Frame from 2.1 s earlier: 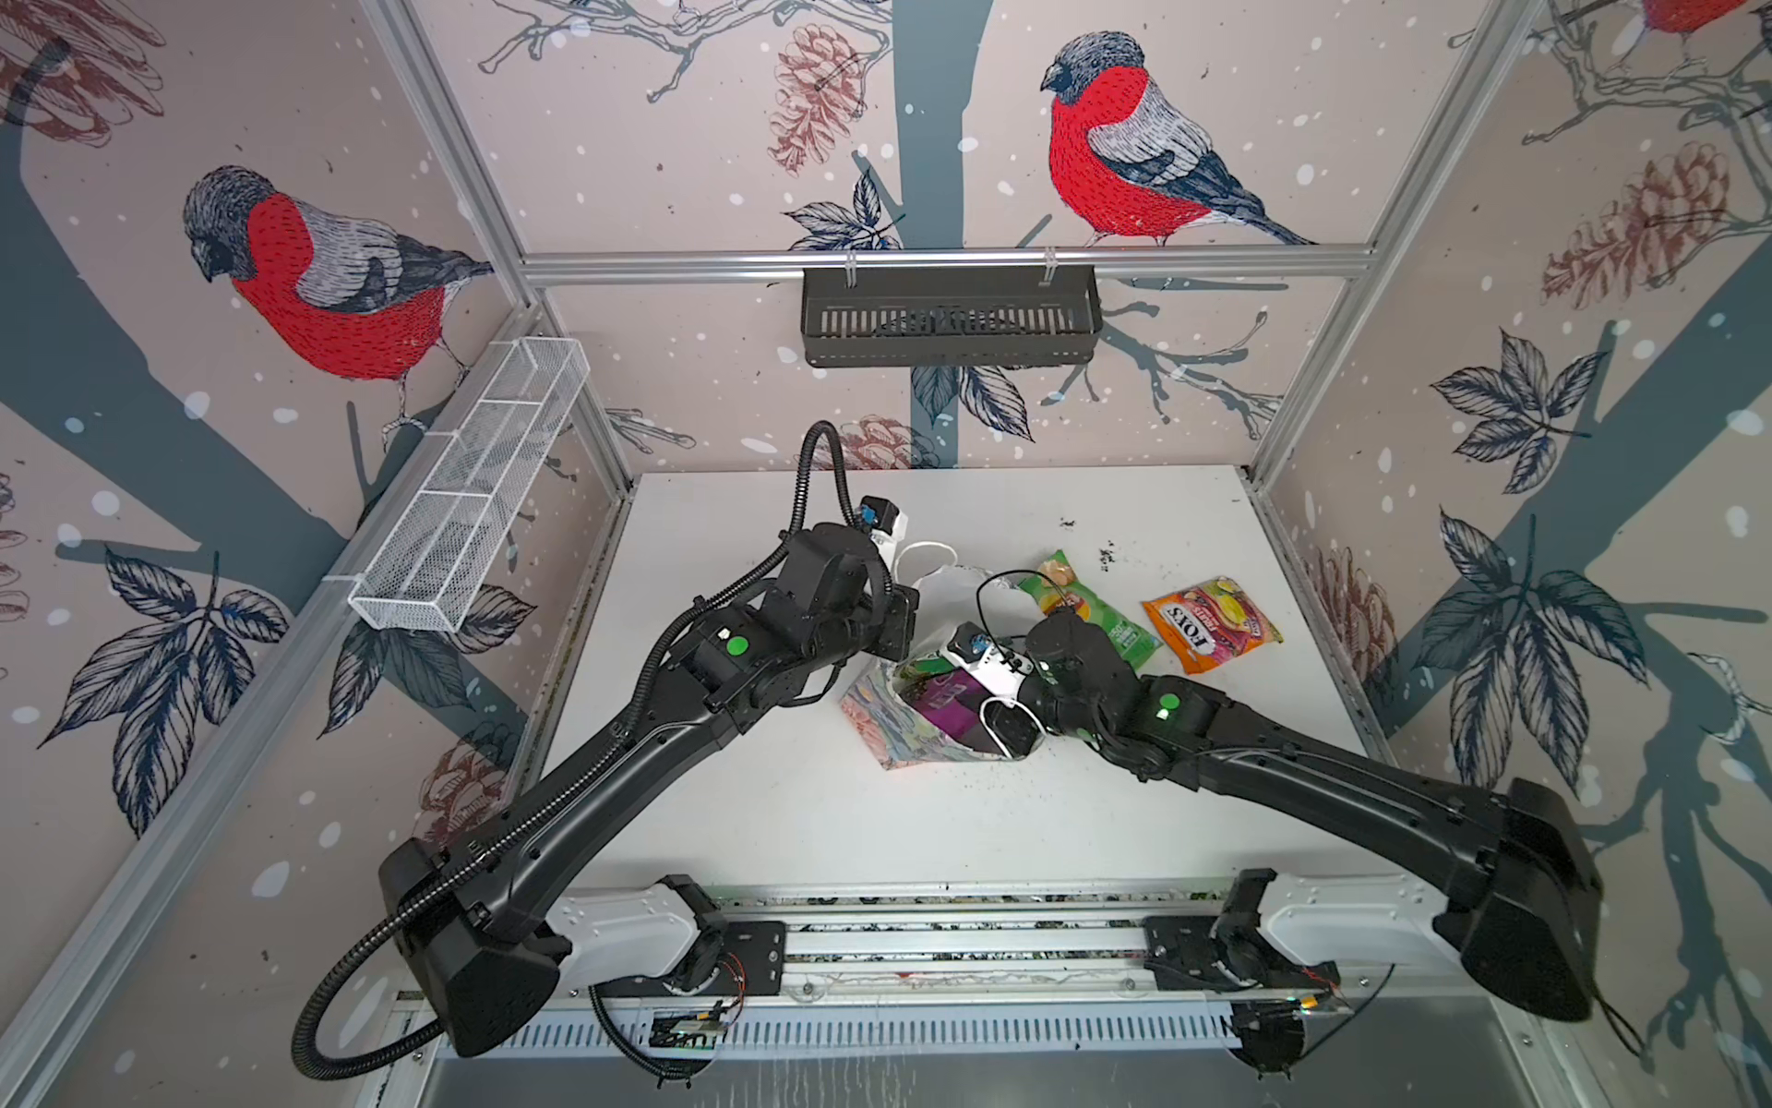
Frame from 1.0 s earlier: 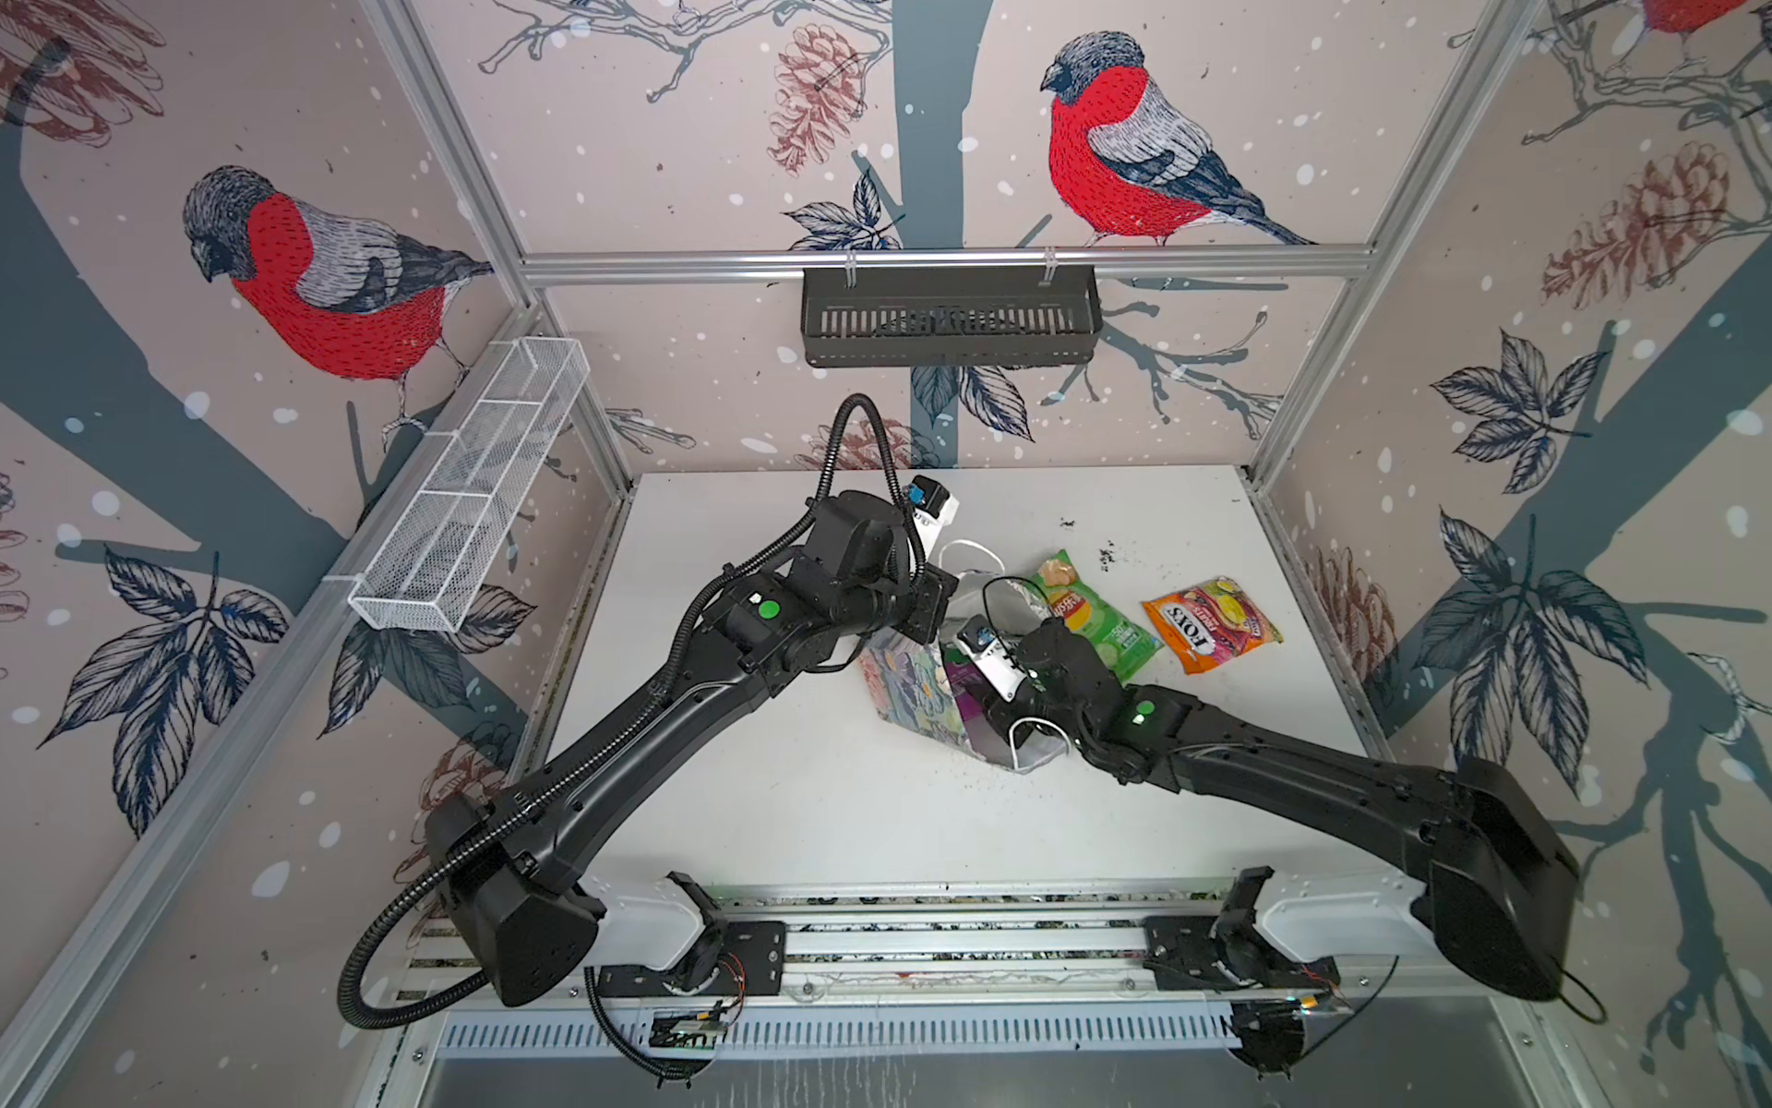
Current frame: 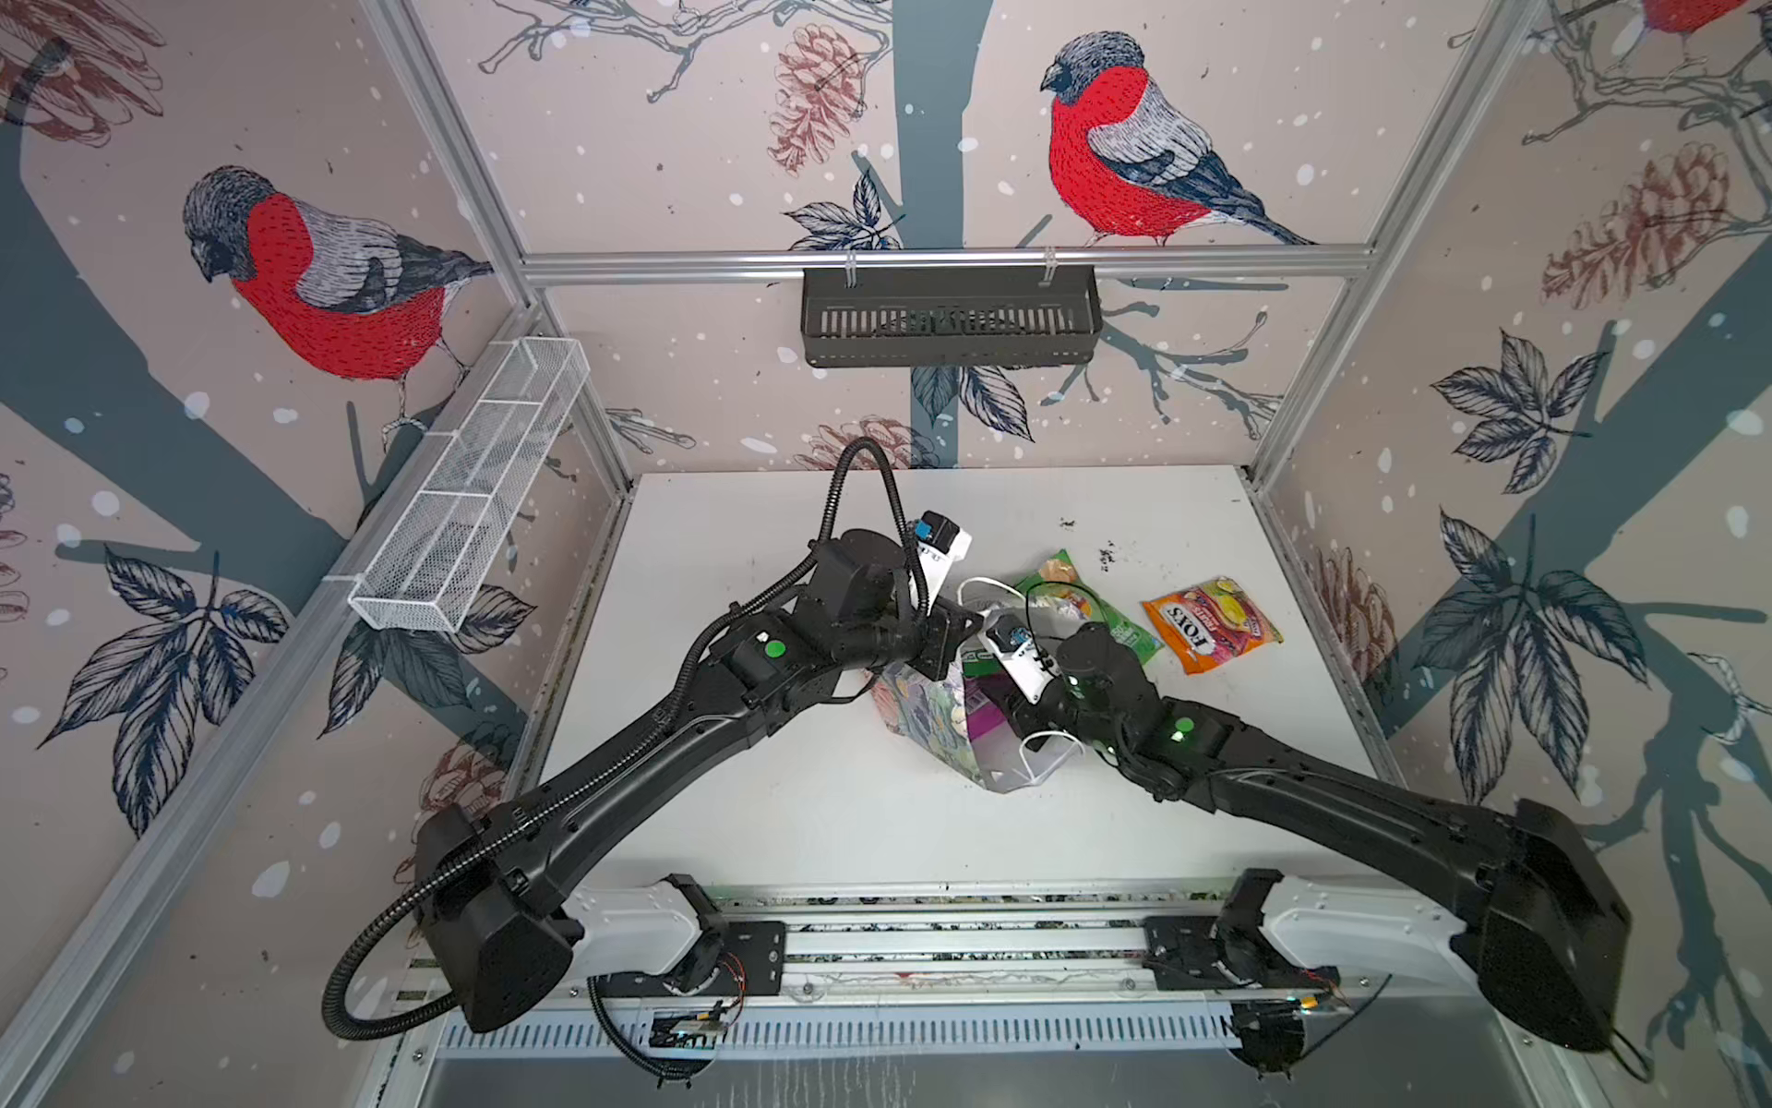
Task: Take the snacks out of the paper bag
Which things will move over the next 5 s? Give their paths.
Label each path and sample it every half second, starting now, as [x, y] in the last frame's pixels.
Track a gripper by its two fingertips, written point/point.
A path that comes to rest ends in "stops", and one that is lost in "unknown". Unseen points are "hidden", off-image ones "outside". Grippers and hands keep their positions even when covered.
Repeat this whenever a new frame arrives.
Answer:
patterned paper bag: [975, 698] [972, 696] [966, 692] [963, 690] [963, 692] [961, 683] [957, 673] [955, 662] [954, 647] stops
yellow-green candy packet: [977, 668] hidden hidden hidden hidden hidden [968, 645] [973, 636] [982, 616] [1014, 568] [1068, 505]
purple snack packet: [986, 709] [984, 708] [979, 705] [977, 703] [977, 698] [968, 692] [964, 691] [963, 689] [954, 682] stops
robot's left gripper: [981, 621]/[982, 621] [978, 614]/[980, 615] [971, 609]/[973, 610] [969, 604]/[971, 605] [971, 603]/[973, 604] [960, 596]/[962, 596] [959, 595]/[960, 595] [951, 586]/[952, 587] [942, 580]/[944, 581] stops
robot's right gripper: [982, 685]/[999, 665] [968, 681]/[984, 658] [955, 677]/[970, 653] [958, 657]/[960, 653] [964, 656]/[964, 655] [961, 650]/[961, 650] [971, 631]/[972, 631] [985, 607]/[985, 606] [1003, 577]/[1004, 576] [1037, 529]/[1038, 528] [1140, 443]/[1141, 443]

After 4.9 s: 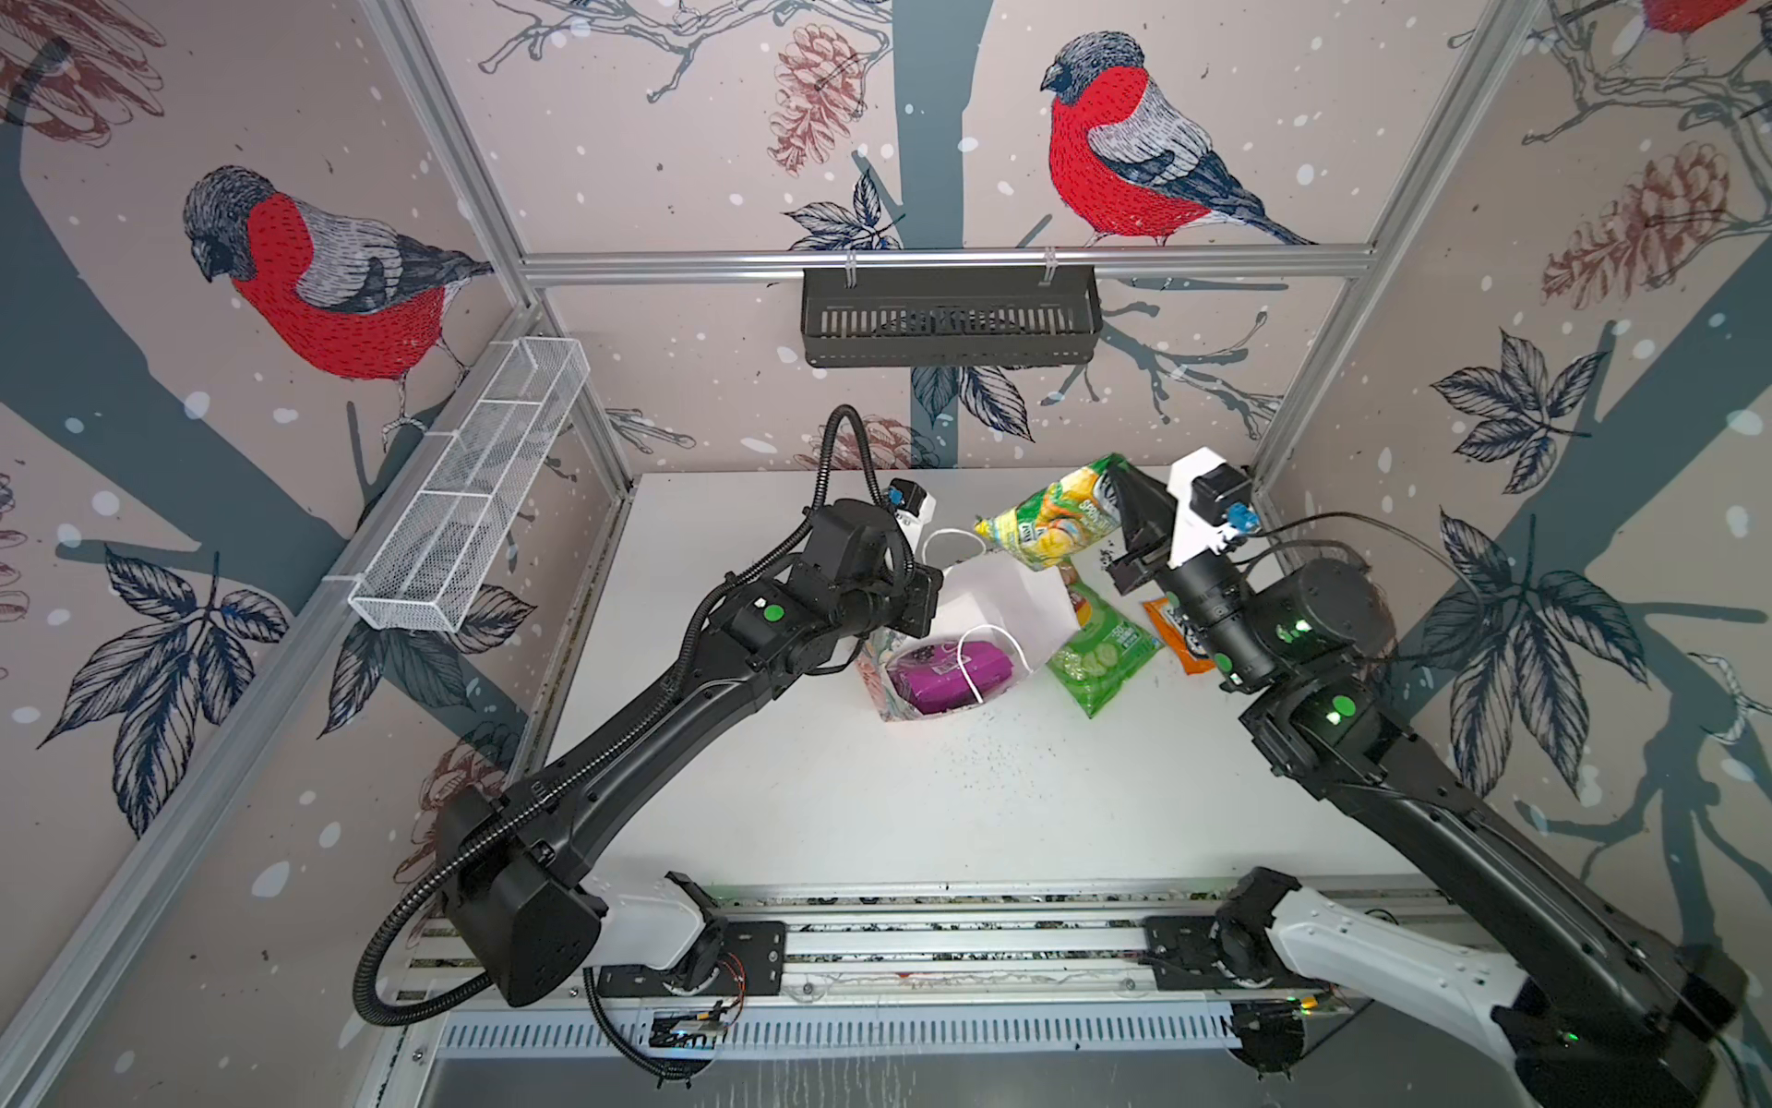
yellow-green candy packet: [1055, 515] [1118, 463] [1143, 465] [1149, 500] [1123, 537] [1114, 559] [1112, 571] stops
robot's left gripper: [938, 579]/[940, 580] [935, 578]/[937, 579] [928, 580]/[930, 581] [922, 583]/[924, 584] [922, 584]/[924, 585] [924, 582]/[925, 582] [924, 580]/[926, 581] [921, 577]/[923, 578] [921, 578]/[923, 578] [945, 593]/[946, 593] [963, 613]/[965, 614]
robot's right gripper: [1112, 462]/[1113, 462] [1178, 415]/[1179, 414] [1180, 424]/[1181, 424] [1156, 468]/[1156, 468] [1142, 510]/[1143, 510] [1150, 547]/[1151, 547] [1154, 552]/[1164, 555] [1127, 512]/[1137, 514] [1017, 564]/[1023, 560] [991, 626]/[996, 621] [1026, 713]/[1032, 709]

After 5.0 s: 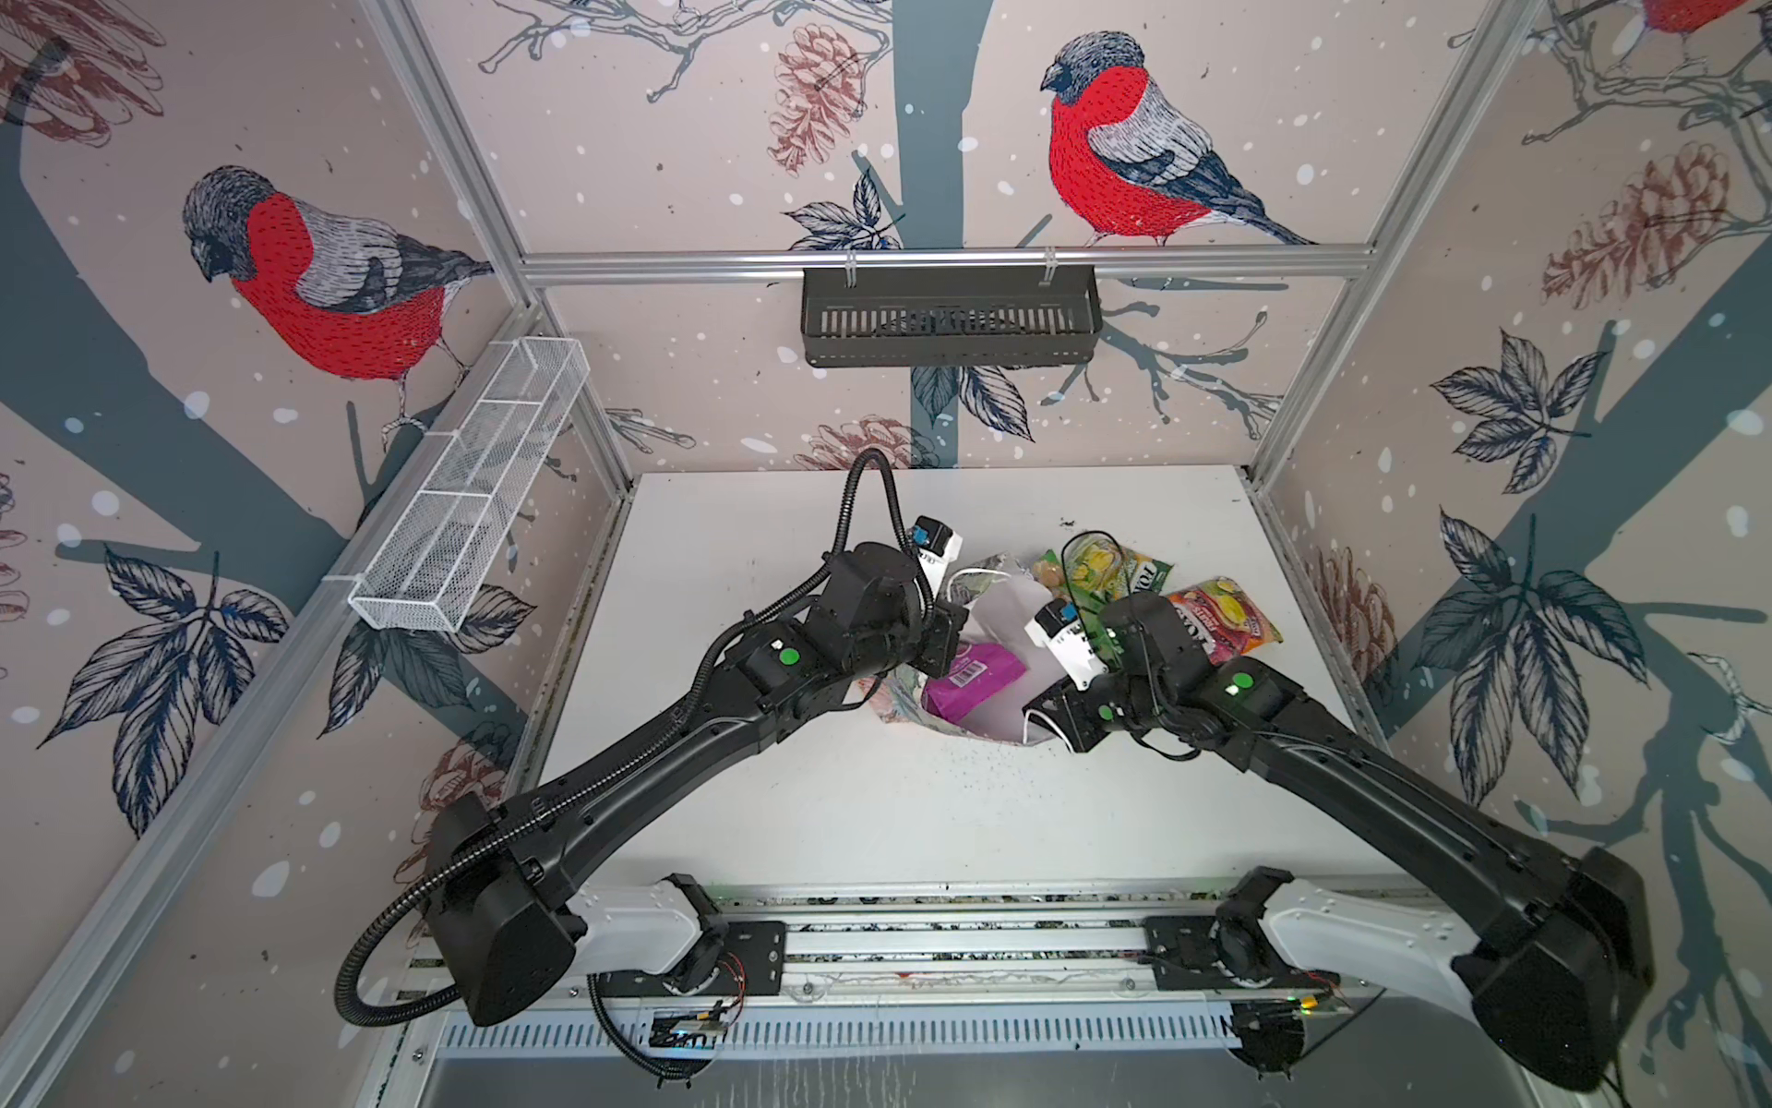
robot's left gripper: [963, 613]/[965, 613] [976, 635]/[977, 636] [984, 628]/[986, 629] [1000, 639]/[1001, 640] [1003, 646]/[1004, 647] [1006, 646]/[1008, 647] [1008, 648]/[1010, 648] [1015, 651]/[1016, 651] [1008, 653]/[1009, 653] [995, 639]/[996, 640] [977, 622]/[978, 623]
robot's right gripper: [1026, 713]/[1031, 709] [1025, 725]/[1044, 718] [1032, 653]/[1044, 655] [1013, 688]/[1023, 692] [993, 698]/[1008, 709] [976, 694]/[996, 709] [995, 712]/[1019, 726] [980, 702]/[1004, 716] [967, 692]/[984, 699] [969, 685]/[969, 685] [969, 658]/[970, 658]

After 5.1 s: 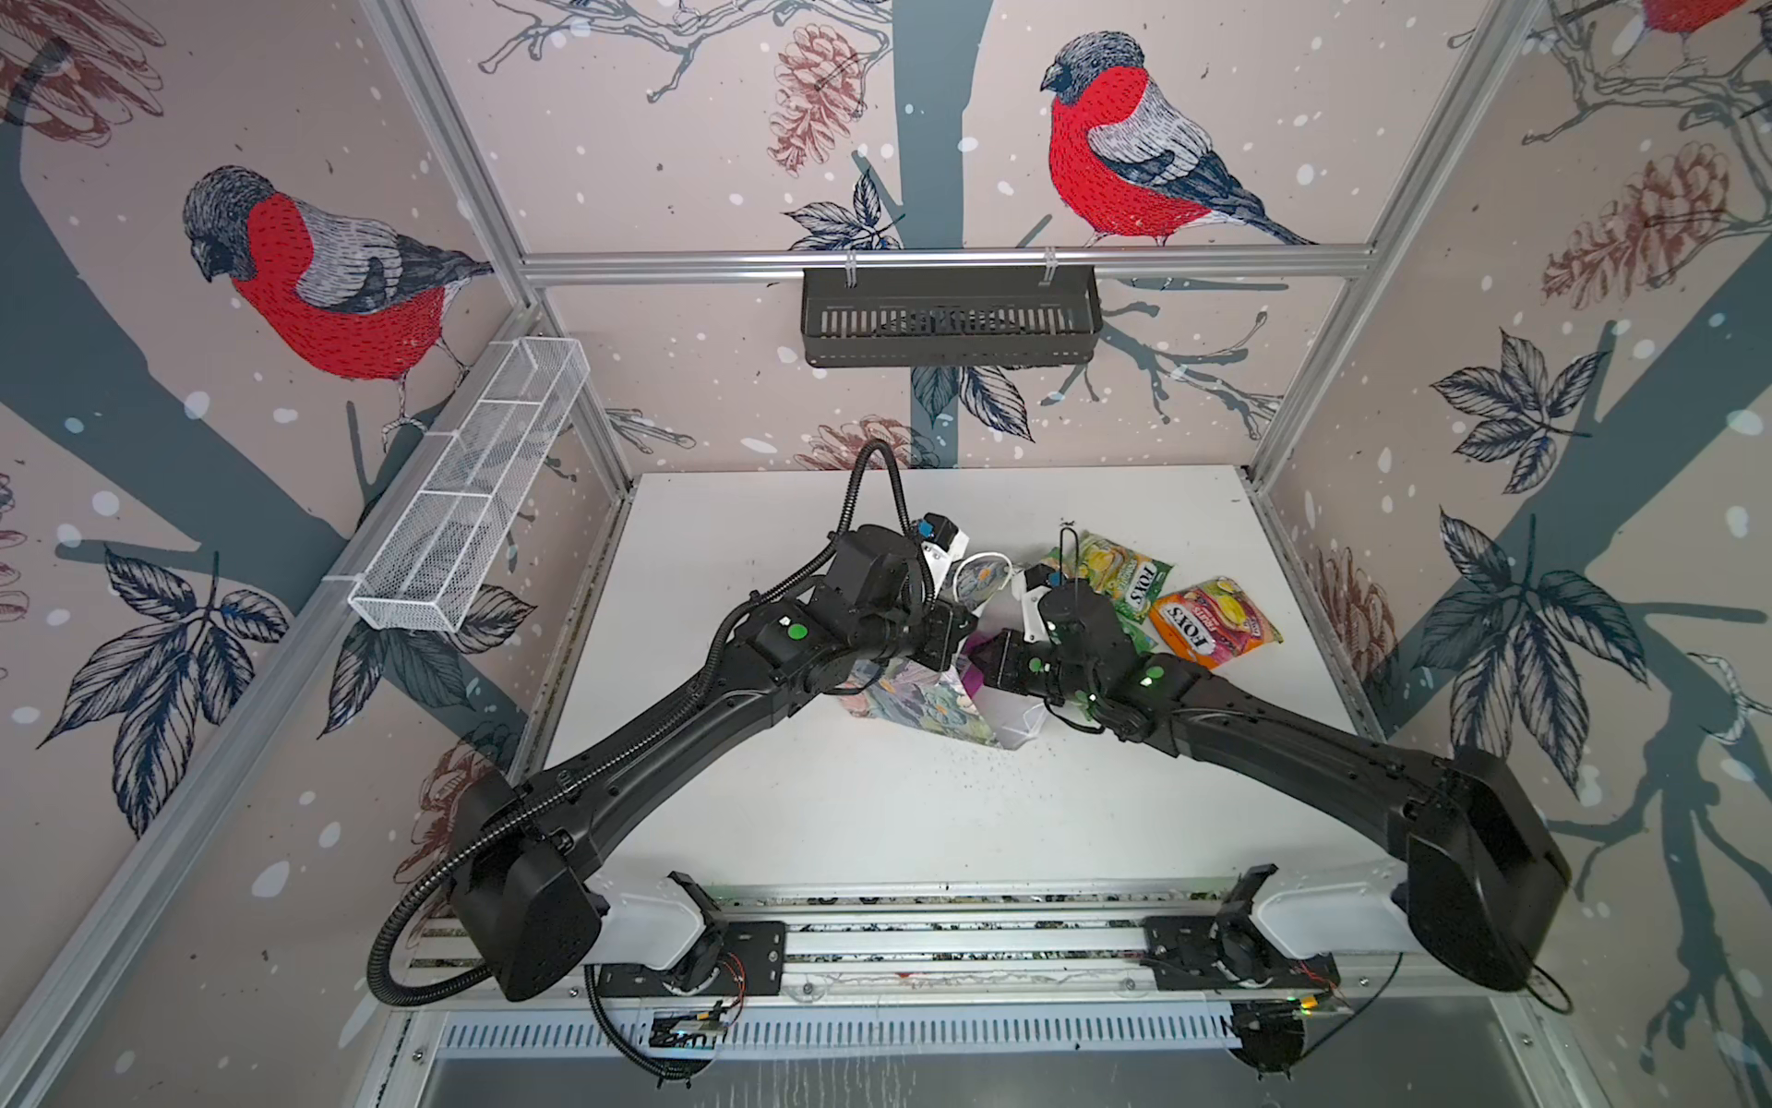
patterned paper bag: [947, 668] [947, 662] [947, 659] [944, 656] [944, 656] [944, 656] [942, 657] [933, 662] [922, 651] stops
robot's right gripper: [971, 653]/[972, 654] [976, 673]/[995, 678] [978, 678]/[998, 684] [973, 668]/[993, 674] [976, 663]/[976, 664] [978, 640]/[978, 640] [980, 654]/[992, 656] [965, 666]/[989, 671] [943, 663]/[963, 668] [935, 671]/[954, 677] [927, 661]/[931, 663]

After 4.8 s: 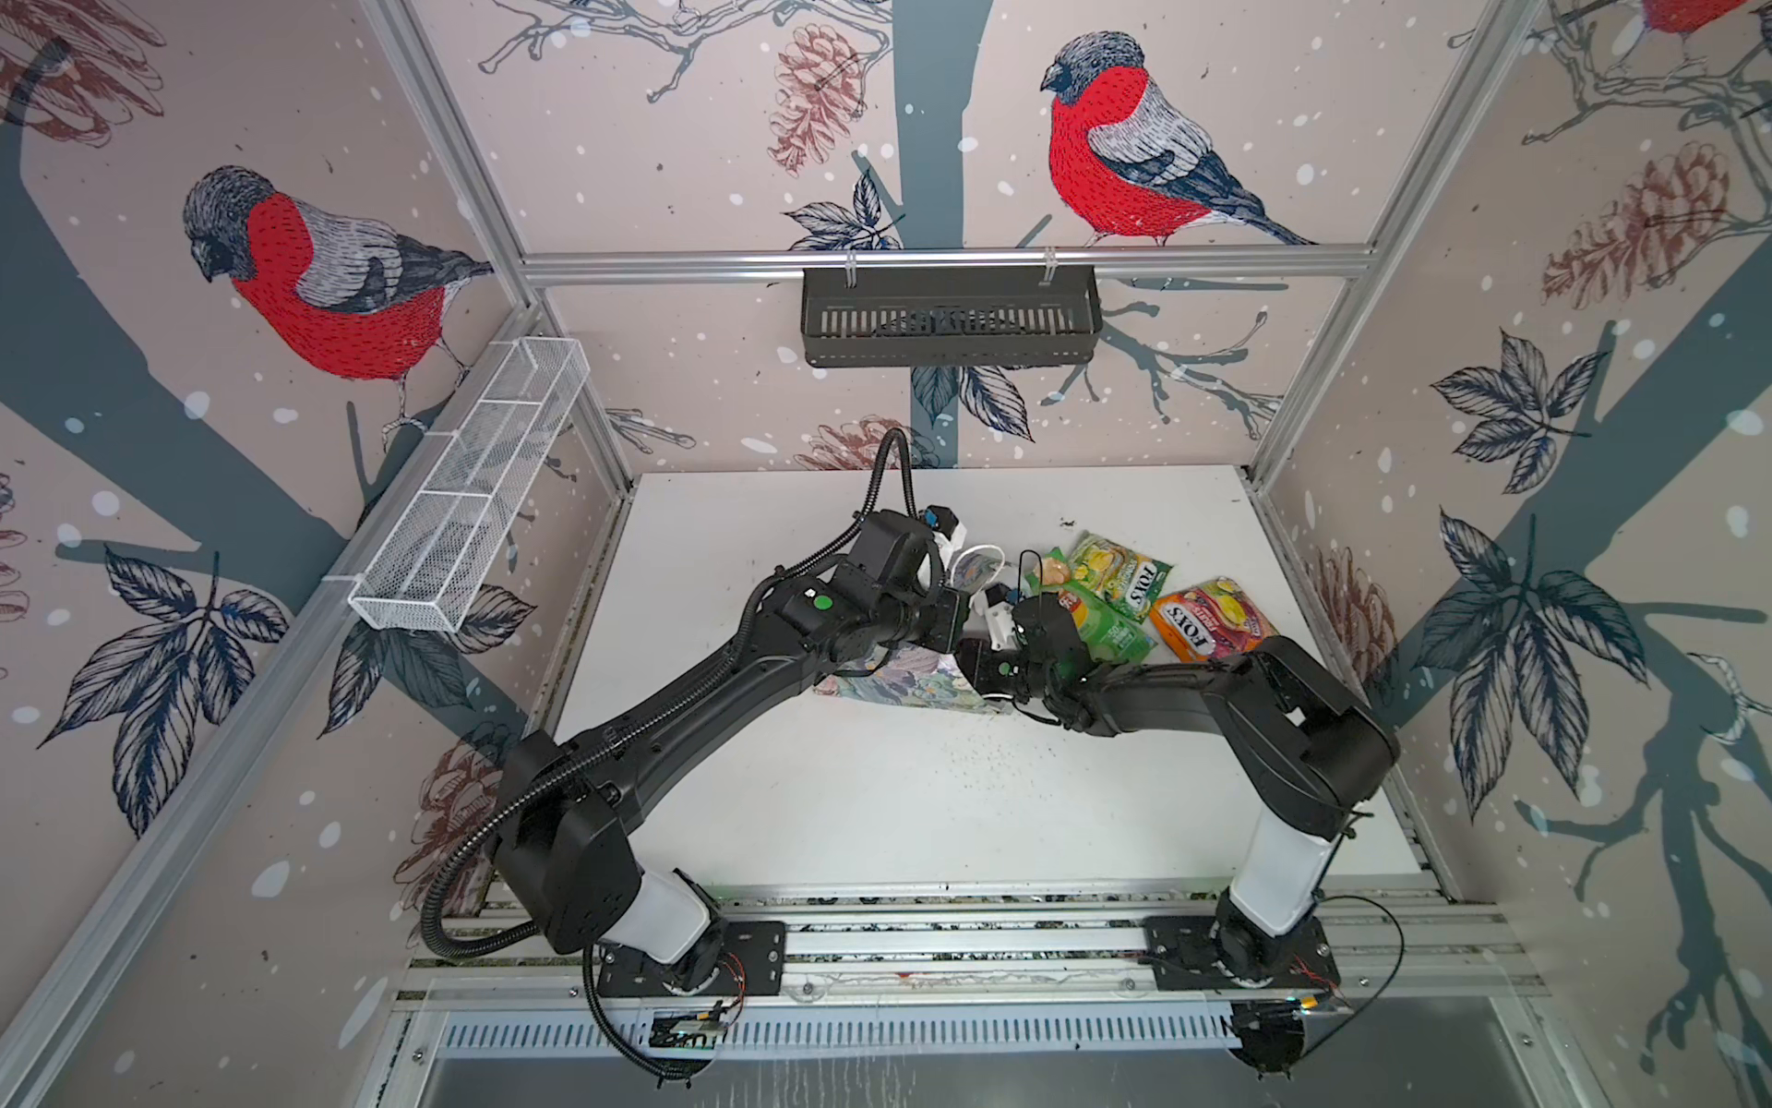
patterned paper bag: [911, 643] [914, 640] [921, 638] [925, 636] [925, 646] [918, 657] [908, 664] [901, 663] [886, 666] [872, 661] [867, 658]
purple snack packet: hidden hidden [952, 634] [943, 637] [926, 649] [902, 658] [890, 666] [889, 665] hidden hidden hidden
robot's left gripper: [968, 612]/[969, 613] [971, 612]/[972, 612] [959, 605]/[961, 605] [949, 599]/[951, 599] [929, 618]/[930, 619] [897, 630]/[898, 630] [892, 631]/[894, 631] [884, 632]/[886, 633] [904, 649]/[905, 649] [914, 665]/[915, 665] [932, 663]/[933, 663]
robot's right gripper: [928, 664]/[945, 670] [927, 657]/[928, 658] [941, 625]/[941, 625] [966, 616]/[967, 616] [963, 628]/[977, 631] [972, 686]/[984, 680] [908, 679]/[923, 666] [918, 662]/[937, 660] [914, 686]/[932, 691] [897, 694]/[913, 702] [880, 684]/[893, 693]

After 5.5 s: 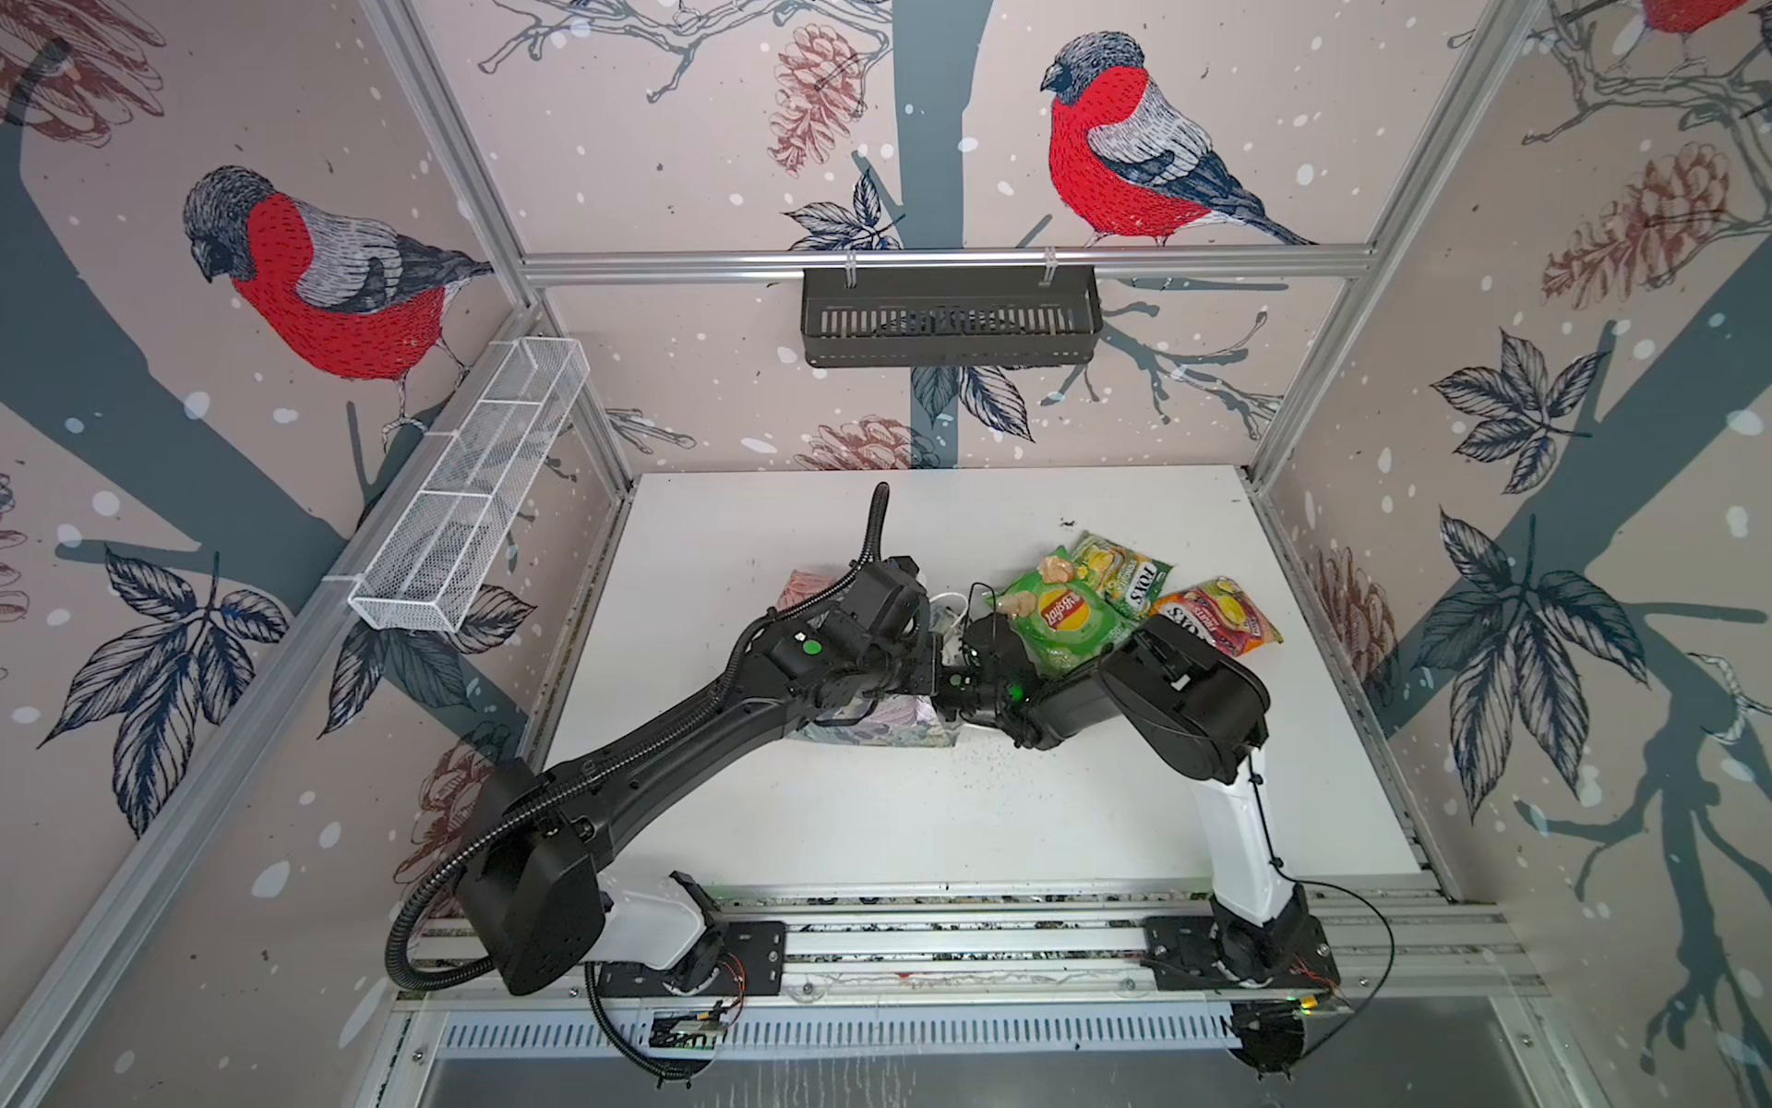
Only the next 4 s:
robot's left gripper: [935, 662]/[937, 663] [914, 647]/[915, 647] [903, 642]/[905, 642] [889, 644]/[890, 644] [896, 626]/[897, 626] [892, 634]/[894, 634] [901, 635]/[903, 635] [906, 635]/[907, 635] [914, 641]/[916, 641]
robot's right gripper: [878, 686]/[879, 686] [903, 676]/[904, 676] [921, 654]/[921, 654] [922, 669]/[923, 669] [912, 685]/[913, 685] [886, 694]/[887, 693] [878, 701]/[889, 702] [867, 681]/[884, 684] [859, 681]/[878, 684]

